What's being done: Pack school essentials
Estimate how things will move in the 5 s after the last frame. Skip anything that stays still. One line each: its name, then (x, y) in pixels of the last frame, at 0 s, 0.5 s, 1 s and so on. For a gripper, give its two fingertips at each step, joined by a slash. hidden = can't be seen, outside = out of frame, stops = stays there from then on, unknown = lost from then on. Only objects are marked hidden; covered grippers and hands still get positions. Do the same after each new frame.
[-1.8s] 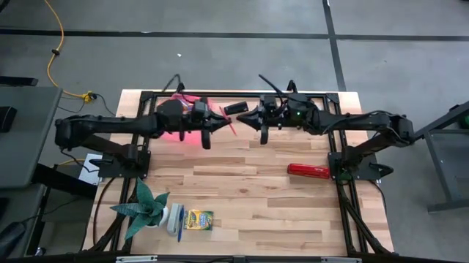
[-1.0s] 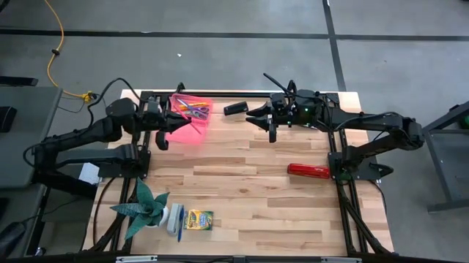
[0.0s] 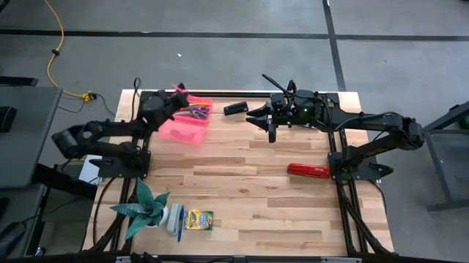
pink pen: (181, 91) (186, 99) (188, 104) (188, 109) stops
robot's left gripper: (188, 93)/(188, 93) (189, 102)/(189, 102) (189, 102)/(189, 102) (191, 106)/(191, 106) (191, 108)/(194, 107) (197, 104)/(201, 101) (201, 82)/(202, 83) (211, 119)/(208, 129) (213, 124)/(211, 133) (214, 125)/(212, 133) (210, 177)/(207, 184)

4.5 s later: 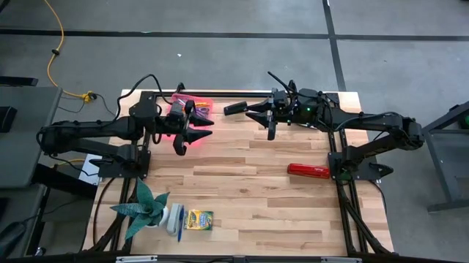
yellow crayon box: (199, 220) (199, 220) (199, 220) (199, 220) (199, 220) (202, 195) (207, 153) (212, 111) (213, 102) (201, 101) (187, 100)
robot's left gripper: (214, 125)/(212, 133) (210, 177)/(207, 184) (203, 202)/(199, 209) (201, 209)/(198, 216) (200, 211)/(199, 214) (209, 195)/(209, 195) (207, 122)/(207, 122) (206, 100)/(206, 100) (206, 99)/(206, 99) (195, 90)/(195, 90) (183, 96)/(183, 96)

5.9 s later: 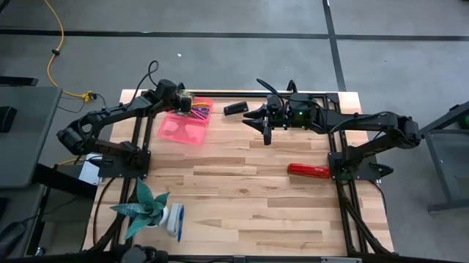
robot's left gripper: (178, 100)/(179, 100) (175, 95)/(181, 96) (190, 95)/(190, 96) (187, 104)/(187, 104) (185, 98)/(185, 98) (202, 121)/(202, 121) (203, 126)/(203, 127) (208, 139)/(208, 144) (206, 186)/(202, 194) (191, 206)/(191, 207) (178, 211)/(178, 211)
robot's right gripper: (243, 121)/(244, 116) (243, 122)/(244, 117) (243, 121)/(244, 117) (243, 121)/(244, 117) (243, 121)/(244, 117) (243, 121)/(244, 117) (243, 124)/(243, 119) (244, 124)/(244, 119) (251, 126)/(251, 121) stops

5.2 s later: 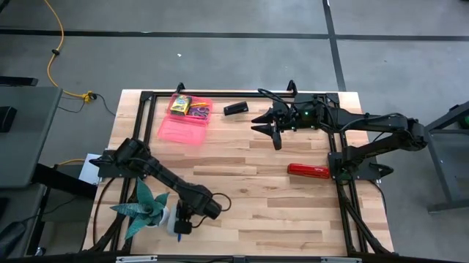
blue pen: (181, 224) (186, 224) (190, 224) (194, 224) hidden hidden hidden (206, 207) (212, 164) (218, 124) (221, 116)
robot's left gripper: (178, 215)/(178, 215) (187, 213)/(187, 213) (200, 201)/(200, 201) (193, 221)/(194, 228) (194, 221)/(198, 230) (192, 221)/(196, 229) (190, 218)/(192, 222) (198, 213)/(198, 214) (214, 164)/(214, 164) (218, 121)/(218, 121) (222, 120)/(222, 120)

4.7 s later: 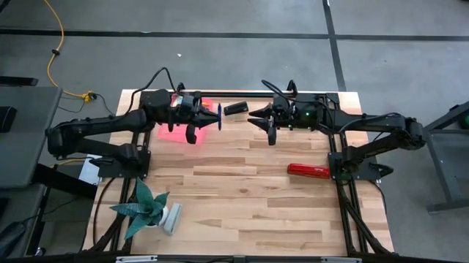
blue pen: (220, 117) (221, 116) (212, 101) (202, 101) (196, 108) hidden hidden (196, 109) stops
robot's left gripper: (220, 118)/(220, 118) (222, 120)/(222, 120) (215, 89)/(215, 89) (202, 104)/(202, 104) (196, 108)/(196, 108) (198, 108)/(198, 110) (197, 107)/(198, 110) (203, 96)/(205, 100) (208, 103)/(208, 103) (212, 94)/(212, 94) (210, 100)/(210, 100)

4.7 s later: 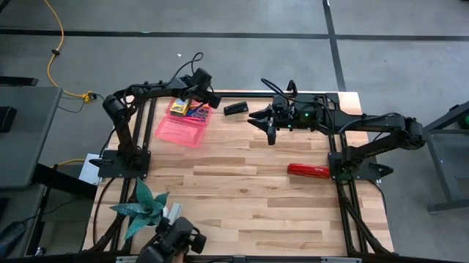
blue pen: (197, 108) (198, 110) (198, 113) (197, 113) (197, 112) (196, 113) (194, 116) stops
robot's left gripper: (209, 97)/(209, 97) (212, 103)/(212, 103) (212, 104)/(212, 104) (208, 101)/(208, 101) (208, 98)/(208, 98) (209, 104)/(209, 104) (207, 112)/(207, 112) (207, 108)/(207, 108) (218, 95)/(218, 95) (204, 121)/(204, 121) (187, 138)/(187, 138)
robot's right gripper: (248, 121)/(249, 116) (248, 121)/(249, 116) (248, 121)/(249, 116) (248, 121)/(249, 116) (248, 121)/(249, 116) (248, 121)/(249, 116) (248, 121)/(249, 116) (248, 121)/(249, 116) (252, 119)/(253, 114) (264, 119)/(264, 113) (264, 116)/(264, 115)

